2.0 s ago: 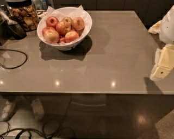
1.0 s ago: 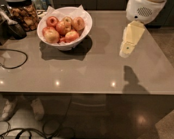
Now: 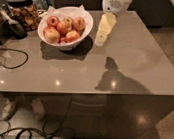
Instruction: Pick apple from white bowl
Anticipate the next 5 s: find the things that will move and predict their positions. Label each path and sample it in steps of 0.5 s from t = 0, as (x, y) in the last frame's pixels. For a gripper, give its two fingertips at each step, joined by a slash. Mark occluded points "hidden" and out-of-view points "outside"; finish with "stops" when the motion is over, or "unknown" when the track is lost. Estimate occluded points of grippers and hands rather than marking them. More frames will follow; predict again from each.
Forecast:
robot gripper with yellow fingers: (99, 44)/(105, 29) (93, 38)/(100, 23) (84, 34)/(92, 21) (74, 31)/(83, 19) (67, 30)/(77, 18) (66, 31)/(76, 19) (67, 34)/(76, 23) (67, 37)/(77, 26) (67, 39)/(77, 28) (67, 40)/(77, 30) (66, 41)/(77, 31)

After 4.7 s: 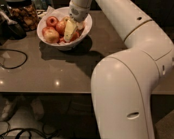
red-yellow apple: (72, 37) (72, 37) (72, 37) (72, 37) (72, 37) (72, 37) (72, 37) (72, 35) (71, 34) (71, 32) (70, 29)
robot gripper with yellow fingers: (67, 41)/(77, 30) (66, 41)/(76, 31) (66, 42)/(76, 31) (66, 42)/(76, 32) (66, 43)/(77, 33) (66, 43)/(78, 34) (67, 43)/(77, 34) (68, 42)/(76, 33) (67, 40)/(75, 31) (66, 37)/(75, 28) (65, 34)/(74, 25)

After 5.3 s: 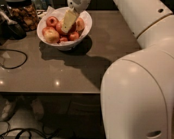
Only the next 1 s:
red-yellow apple: (69, 26) (64, 20) (61, 13)
robot gripper with yellow fingers: (64, 32)/(73, 23) (61, 26)/(69, 16) (58, 20)/(66, 10)

